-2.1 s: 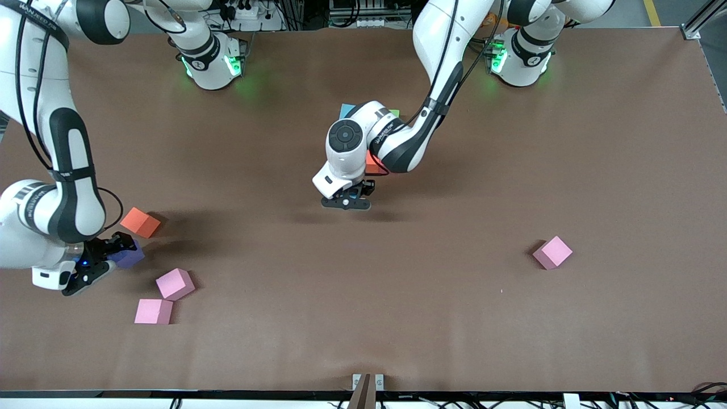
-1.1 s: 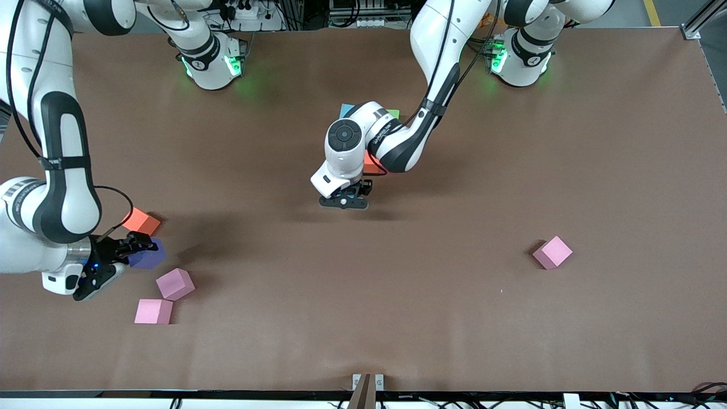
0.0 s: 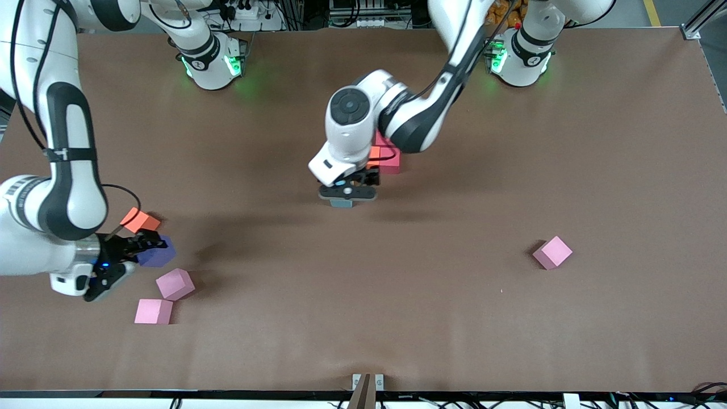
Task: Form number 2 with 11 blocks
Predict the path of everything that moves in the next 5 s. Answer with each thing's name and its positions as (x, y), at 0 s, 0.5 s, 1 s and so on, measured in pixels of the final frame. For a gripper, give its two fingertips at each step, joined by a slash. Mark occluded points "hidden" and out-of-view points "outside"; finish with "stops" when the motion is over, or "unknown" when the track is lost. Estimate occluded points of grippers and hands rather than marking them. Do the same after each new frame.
purple block: (156, 252) (220, 244) (316, 211) (366, 199) (370, 191) (365, 193) stops
robot's left gripper: (331, 186)/(364, 187) (434, 193)/(471, 184) (535, 218)/(575, 216) (560, 228)/(597, 238) (557, 228)/(590, 243) (556, 228)/(588, 244) (552, 234)/(584, 250) (550, 235)/(580, 254) (549, 238)/(578, 257) stops
robot's right gripper: (150, 257)/(164, 245) (213, 251)/(225, 235) (306, 227)/(314, 207) (360, 205)/(363, 186) (371, 195)/(372, 177) (365, 200)/(366, 183) (363, 203)/(365, 186) (364, 204)/(365, 187) (362, 205)/(364, 188) (361, 205)/(362, 189) (358, 210)/(361, 184)

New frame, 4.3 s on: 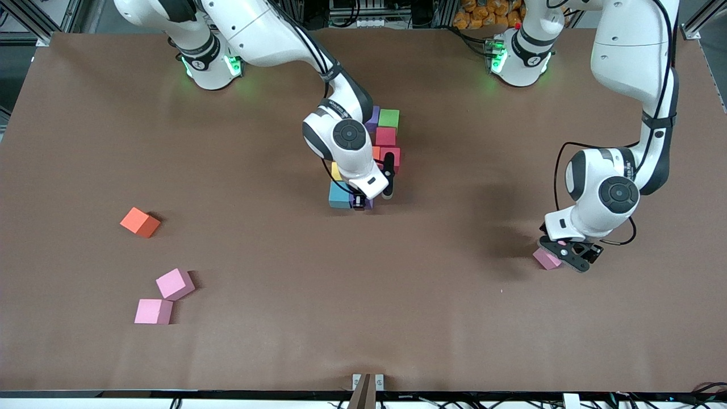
pink block: (552, 253) (552, 253) (552, 253) (552, 253) (544, 255) (500, 252) (454, 237) (434, 224) (407, 208) (394, 201) (389, 199)
robot's left gripper: (548, 239)/(576, 258) (545, 240)/(573, 259) (546, 242)/(570, 258) (549, 244)/(567, 256) (550, 245)/(566, 256) (479, 236)/(492, 249) (461, 226)/(472, 241) (435, 213)/(442, 228) (413, 199)/(417, 214) (399, 194)/(401, 209) (394, 191)/(395, 206)
robot's right gripper: (362, 205)/(363, 189) (359, 207)/(361, 187) (357, 210)/(360, 184) (354, 209)/(358, 181) (315, 223)/(326, 193) (222, 252)/(236, 220) (144, 218)/(173, 192) (102, 158)/(142, 146) (79, 156)/(122, 149) (48, 153)/(94, 149) (49, 152)/(95, 150)

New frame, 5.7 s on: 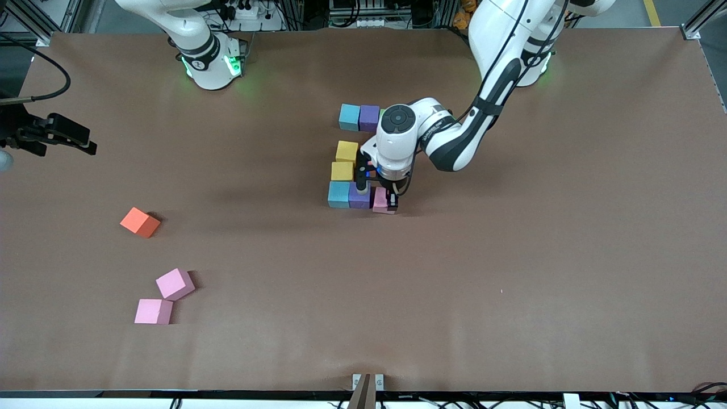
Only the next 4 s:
robot's left gripper: (389, 193)/(390, 208) (388, 192)/(389, 207) (389, 187)/(391, 211) (394, 179)/(397, 206) (435, 179)/(449, 208) (519, 188)/(559, 210) (571, 183)/(621, 186) (624, 167)/(673, 166) (609, 143)/(657, 145)

